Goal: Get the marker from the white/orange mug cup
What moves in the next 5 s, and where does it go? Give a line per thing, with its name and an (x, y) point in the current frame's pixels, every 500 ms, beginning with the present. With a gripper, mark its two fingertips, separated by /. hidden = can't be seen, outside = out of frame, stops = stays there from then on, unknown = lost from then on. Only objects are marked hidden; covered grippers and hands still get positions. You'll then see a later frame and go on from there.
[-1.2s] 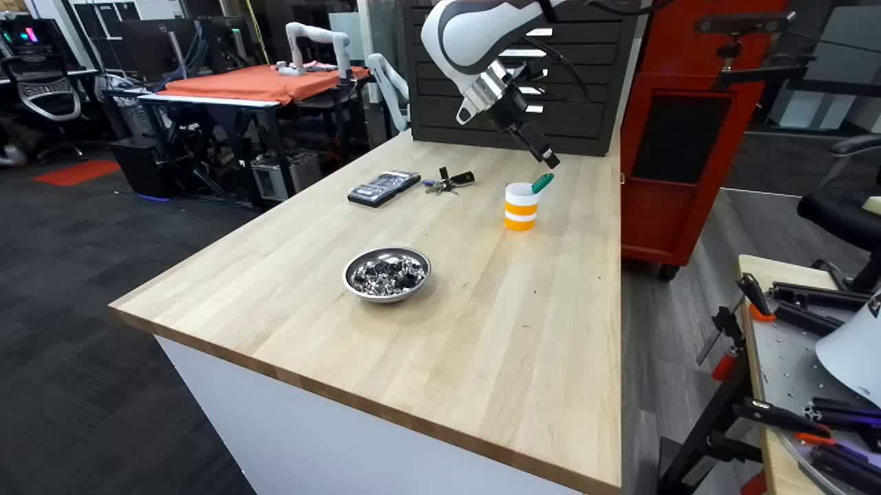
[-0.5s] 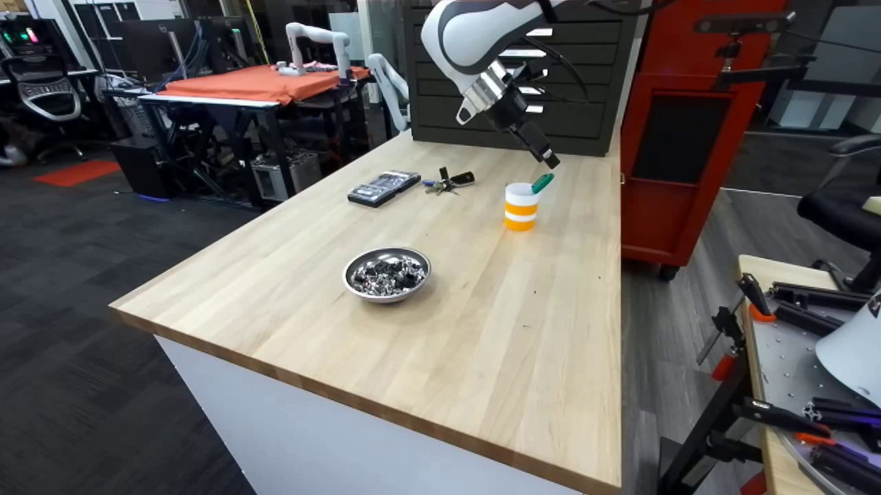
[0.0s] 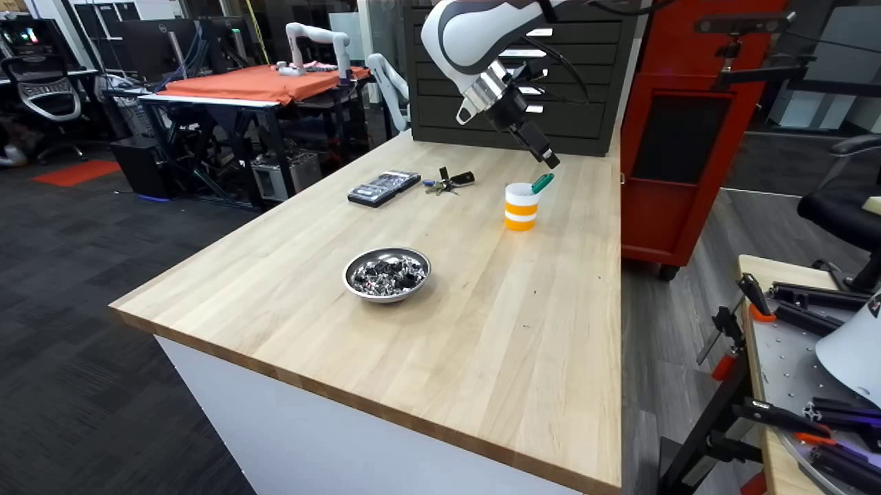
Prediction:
green-capped marker: (530, 195) (530, 195) (530, 195) (530, 195) (530, 195) (530, 195) (530, 195) (529, 196) (527, 195) (525, 191) (527, 169)
gripper: (543, 160)/(555, 166) (542, 157)/(554, 164) (538, 152)/(549, 160) (539, 160)/(549, 168) (543, 166)/(553, 175) (548, 173)/(558, 181) (552, 178)/(562, 187) (553, 185)/(560, 194) (552, 181)/(555, 186) (548, 176)/(550, 179) (552, 155)/(554, 158)

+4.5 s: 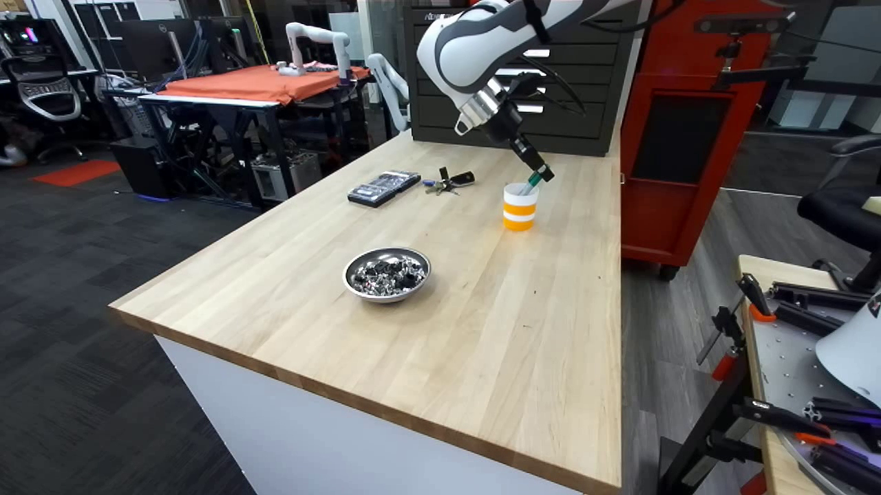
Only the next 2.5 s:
green-capped marker: (524, 191) (527, 168) (521, 159) (501, 171) (488, 201) (483, 249)
gripper: (548, 176)/(550, 179) (552, 153)/(555, 156) (549, 128)/(552, 131) (534, 144)/(535, 146) (510, 184)/(510, 189) (509, 241)/(508, 249)

